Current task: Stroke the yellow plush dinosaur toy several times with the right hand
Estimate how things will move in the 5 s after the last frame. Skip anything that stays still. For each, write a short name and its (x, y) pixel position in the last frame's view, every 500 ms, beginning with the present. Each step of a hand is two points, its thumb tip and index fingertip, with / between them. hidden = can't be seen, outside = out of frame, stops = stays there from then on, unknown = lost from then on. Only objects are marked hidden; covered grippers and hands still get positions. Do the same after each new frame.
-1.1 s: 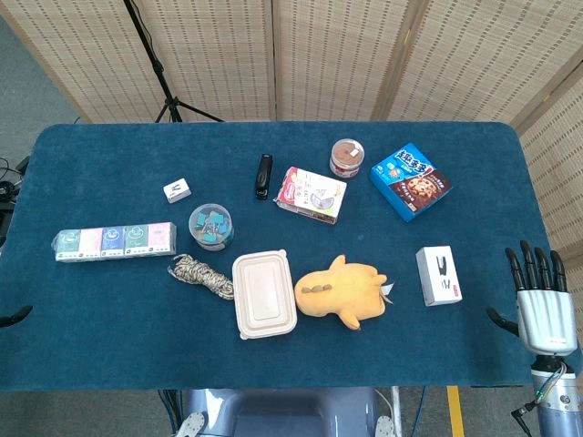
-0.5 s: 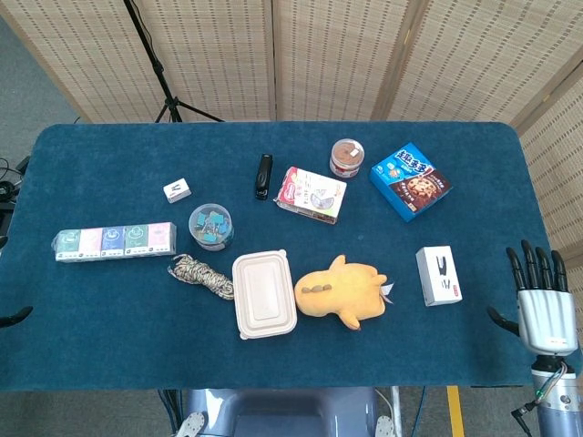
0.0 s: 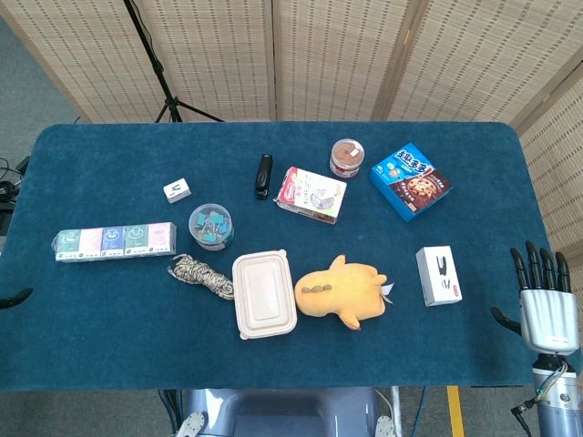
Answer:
right robot hand: (492, 308)/(513, 249) (470, 299)/(508, 247) (416, 287)/(438, 225) (348, 303)/(352, 243) (324, 318)/(323, 257) (307, 329)/(299, 266) (306, 332)/(298, 269) (322, 322)/(321, 260) (343, 320)/(347, 261) (335, 315)/(342, 256) (310, 327)/(306, 265)

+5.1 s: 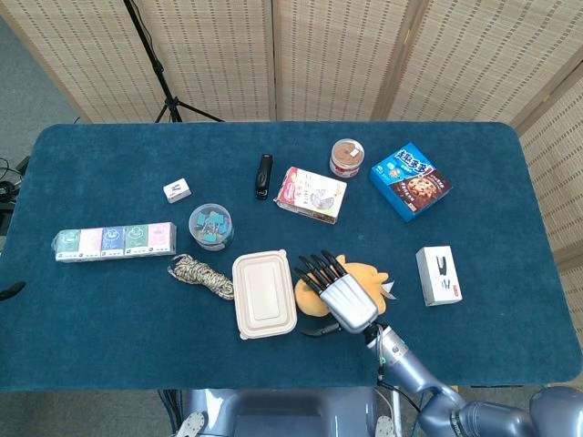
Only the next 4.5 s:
yellow plush dinosaur: (343, 291) (347, 290) (352, 290) (360, 288) (353, 291) (344, 293) (345, 293) (351, 292) (350, 292) (345, 293)
right robot hand: (302, 331)/(294, 269) (310, 323)/(309, 262) (332, 322)/(334, 260) (352, 315)/(360, 256) (342, 321)/(347, 260) (315, 328)/(315, 266) (303, 335)/(300, 270) (327, 326)/(331, 263) (347, 318)/(356, 260) (356, 308)/(366, 247)

